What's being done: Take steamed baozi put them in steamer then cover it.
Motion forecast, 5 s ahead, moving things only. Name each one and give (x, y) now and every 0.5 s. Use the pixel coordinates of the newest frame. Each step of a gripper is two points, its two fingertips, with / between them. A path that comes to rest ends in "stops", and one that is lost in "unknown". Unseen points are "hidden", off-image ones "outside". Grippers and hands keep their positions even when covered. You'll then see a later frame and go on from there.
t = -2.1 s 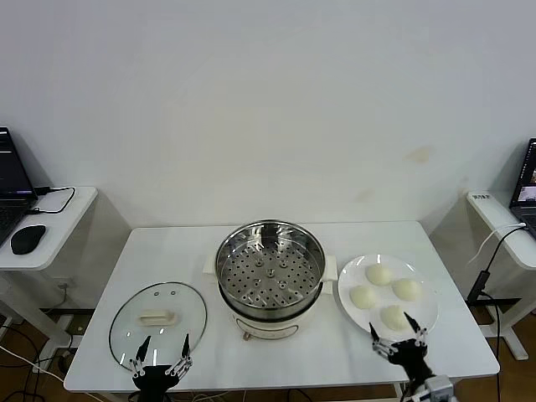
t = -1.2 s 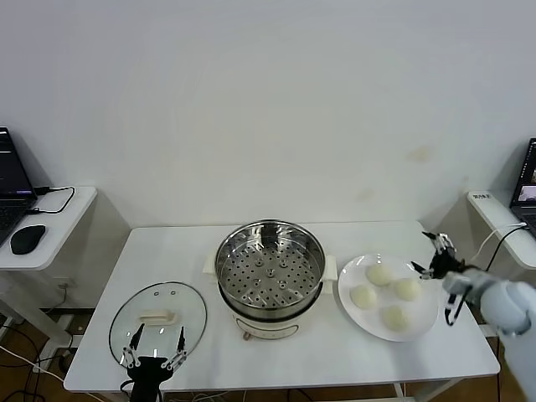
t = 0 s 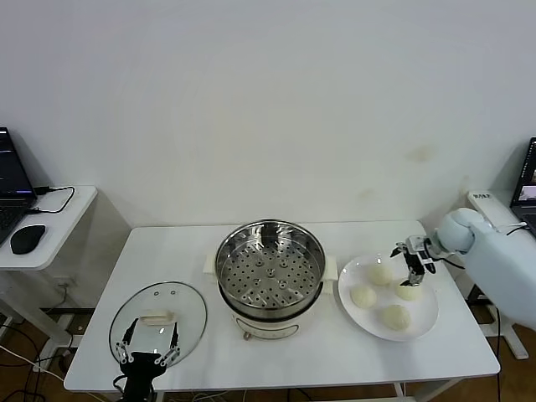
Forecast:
white baozi: (379, 274) (379, 274) (379, 274) (379, 274) (380, 253) (359, 237) (306, 227) (278, 230) (268, 241) (263, 245) (263, 245)
robot's left gripper: (136, 319)/(176, 323) (133, 316)/(173, 320) (132, 315)/(172, 319) (131, 313)/(171, 317) (132, 309)/(172, 314) (135, 310)/(174, 315) (127, 311)/(167, 314) (121, 309)/(161, 312) (119, 308)/(159, 310) (118, 307)/(159, 309) (114, 302)/(155, 305)
robot's right gripper: (391, 259)/(400, 286) (383, 261)/(392, 287) (380, 264)/(387, 285) (383, 266)/(388, 283) (386, 249)/(392, 267) (353, 204)/(359, 224) (291, 207)/(303, 226) (265, 232)/(282, 245) (256, 238)/(278, 248) (257, 227)/(283, 242) (309, 220)/(328, 248)

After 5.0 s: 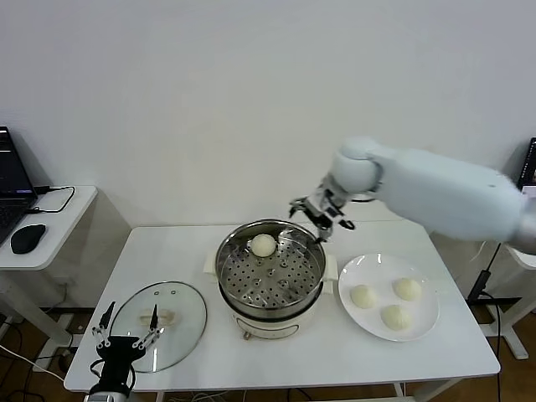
white baozi: (363, 296) (363, 296) (363, 296) (363, 296) (363, 296) (366, 288) (366, 267) (332, 227) (270, 238) (244, 259) (241, 266)
robot's left gripper: (114, 302)/(155, 305) (111, 299)/(153, 303) (103, 300)/(145, 303) (98, 300)/(141, 303) (98, 300)/(141, 303) (97, 299)/(140, 301) (99, 294)/(142, 297) (99, 292)/(142, 294) (94, 291)/(137, 294) stops
robot's right gripper: (309, 220)/(328, 248) (369, 248)/(381, 278) (382, 274)/(392, 304) (368, 280)/(376, 309) (362, 284)/(369, 307) (364, 287)/(369, 305) (370, 250)/(374, 270) (321, 211)/(325, 233) (264, 233)/(267, 255) (243, 253)/(245, 275) (249, 244)/(255, 274)

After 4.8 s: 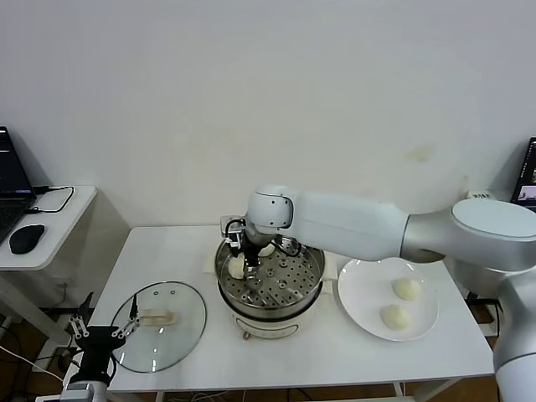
white baozi: (395, 317) (395, 317) (395, 317) (395, 317) (395, 317) (395, 315) (394, 314) (397, 291) (366, 235) (292, 232) (277, 266)
robot's left gripper: (91, 292)/(135, 294) (94, 291)/(137, 294) (98, 294)/(142, 297) (94, 298)/(137, 301) (87, 299)/(131, 302) (85, 299)/(130, 301) (86, 297)/(130, 300) (90, 293)/(134, 296) (91, 291)/(135, 294) (83, 292)/(128, 294) (75, 292)/(121, 293)
robot's right gripper: (243, 251)/(247, 281) (284, 234)/(294, 265) (365, 254)/(379, 286) (401, 286)/(413, 318) (402, 298)/(413, 329) (396, 305)/(405, 330) (396, 304)/(402, 324) (397, 275)/(403, 296) (361, 219)/(366, 240) (287, 226)/(298, 247) (258, 266)/(277, 280)

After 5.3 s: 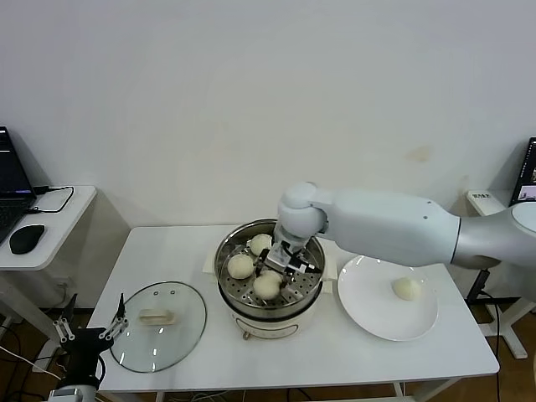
white baozi: (407, 289) (407, 289) (407, 289) (407, 289) (407, 289) (407, 289) (406, 287) (405, 274) (392, 244) (336, 230) (296, 247)
robot's left gripper: (75, 294)/(121, 293) (75, 293)/(121, 293) (76, 288)/(122, 289) (86, 288)/(130, 290) (81, 293)/(126, 296) (78, 295)/(122, 297) (78, 294)/(123, 296) (77, 291)/(122, 294) (83, 288)/(128, 290) stops
robot's right gripper: (260, 280)/(281, 292) (260, 270)/(290, 287) (306, 234)/(327, 261) (385, 244)/(399, 274) (412, 268)/(423, 297) (406, 274)/(415, 302) (405, 278)/(412, 299) (409, 270)/(415, 289) (391, 230)/(396, 252) (328, 217)/(331, 240) (292, 239)/(294, 262)

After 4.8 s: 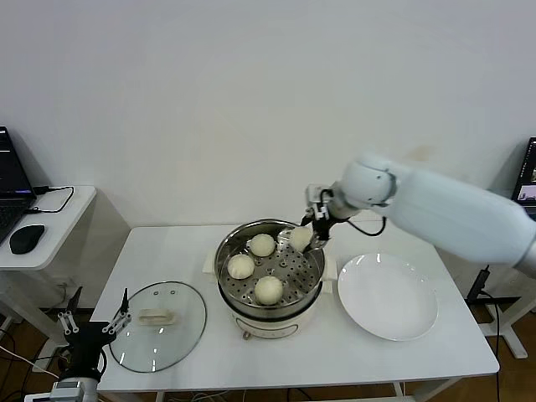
white baozi: (302, 239) (287, 260) (288, 258) (289, 261) stops
robot's left gripper: (80, 287)/(125, 289) (81, 289)/(125, 290) (80, 288)/(125, 290) (83, 288)/(127, 290) (89, 290)/(132, 292) (97, 293)/(140, 295) (110, 304)/(141, 318) (133, 316)/(148, 335) (149, 304)/(157, 324) (152, 287)/(159, 306) (153, 288)/(157, 300)
robot's right gripper: (302, 229)/(304, 252) (291, 250)/(292, 272) (293, 241)/(294, 271) (295, 227)/(290, 258) (318, 212)/(300, 241) (365, 222)/(336, 239) (418, 287)/(384, 291) (442, 323)/(407, 321) (448, 337)/(412, 333) (448, 342)/(412, 337) (445, 342)/(409, 337)

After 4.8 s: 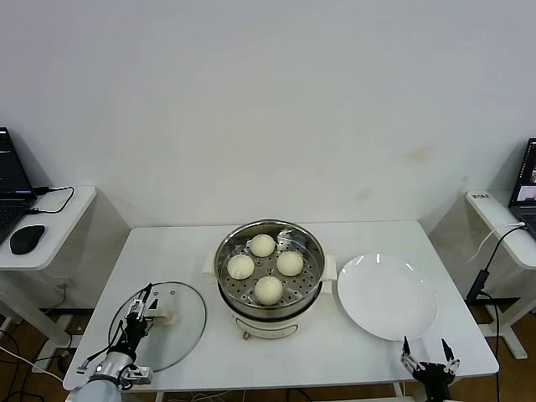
glass lid with cream handle: (158, 327) (152, 322) (133, 311) (142, 284) (180, 265) (224, 257) (253, 259) (268, 262) stops
robot's left gripper: (152, 284)/(159, 301) (153, 290)/(156, 296) (135, 283)/(136, 284) (126, 247)/(127, 249) (181, 229)/(182, 231) (221, 218)/(222, 220) (255, 218)/(256, 221) (267, 223)/(268, 225) (268, 227)/(268, 230) (270, 228)/(270, 231) (266, 223)/(268, 240)
robot's right gripper: (446, 342)/(410, 338) (442, 340)/(406, 336) (435, 337)/(399, 335) (428, 332)/(392, 332) (417, 331)/(381, 332) (407, 331)/(373, 333) (401, 333)/(367, 336) (396, 335)/(362, 338) (392, 335)/(358, 339) stops

